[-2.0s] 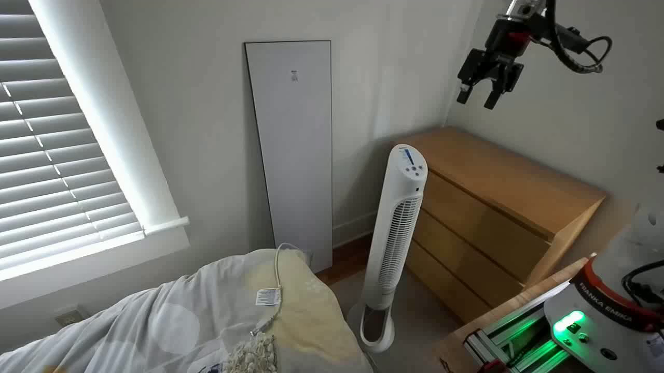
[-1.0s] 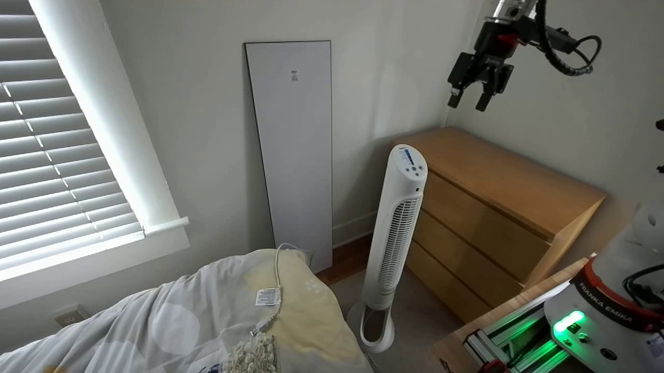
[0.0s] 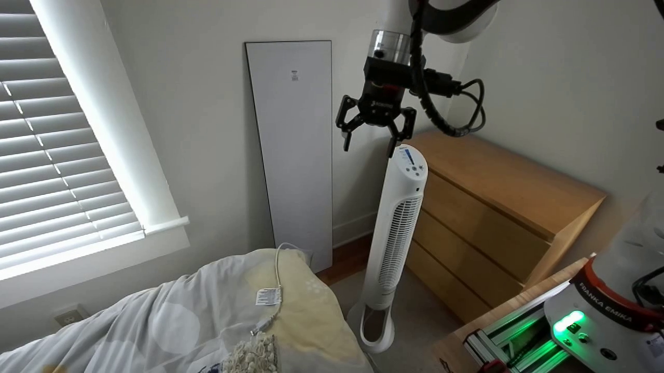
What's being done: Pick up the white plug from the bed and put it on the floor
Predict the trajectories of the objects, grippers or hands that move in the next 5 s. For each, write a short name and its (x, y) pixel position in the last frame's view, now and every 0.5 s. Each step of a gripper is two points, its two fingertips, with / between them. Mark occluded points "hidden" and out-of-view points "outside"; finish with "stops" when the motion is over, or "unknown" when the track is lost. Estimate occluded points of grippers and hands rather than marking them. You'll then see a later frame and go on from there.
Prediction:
gripper: (388, 156)/(348, 150) (384, 155)/(345, 149) (377, 166)/(337, 162) (342, 208)/(301, 205) (319, 246)/(282, 241) (301, 275)/(268, 267) (290, 285)/(259, 277) (290, 289)/(258, 281) (290, 308)/(258, 301) (288, 318)/(258, 310) (279, 322)/(256, 314)

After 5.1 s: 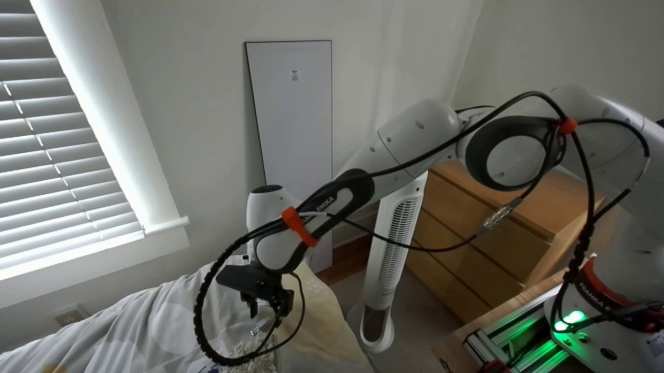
white plug with cord: (277, 288) (276, 287) (281, 267) (304, 234) (321, 232) (326, 223) (330, 214) (356, 202) (367, 212) (376, 223) (377, 232)
gripper: (278, 323)/(255, 315) (268, 325)/(259, 321) (267, 290)/(262, 288) (299, 238)/(295, 236) (330, 208)/(327, 205) (342, 194)/(338, 191) (342, 172)/(339, 169) (358, 142)/(357, 138) (392, 145)/(391, 142) (402, 160)/(402, 157) (405, 167)/(406, 164)

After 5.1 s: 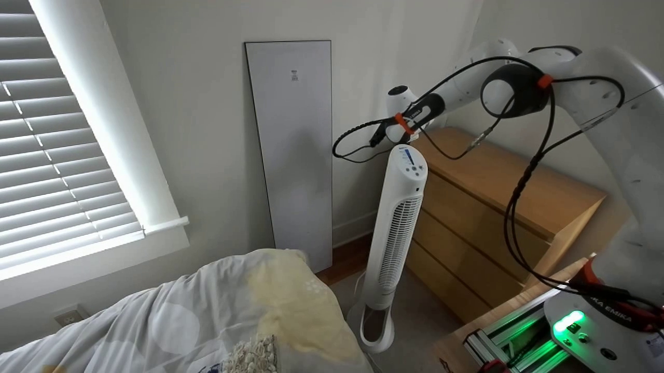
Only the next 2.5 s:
white plug with cord: (377, 234) (365, 241) (353, 247) (342, 253) stops
gripper: (404, 165)/(405, 162) (399, 161)/(401, 158) (392, 158)/(396, 150) (376, 159)/(378, 145) (387, 145)/(380, 133) (392, 137)/(378, 128)

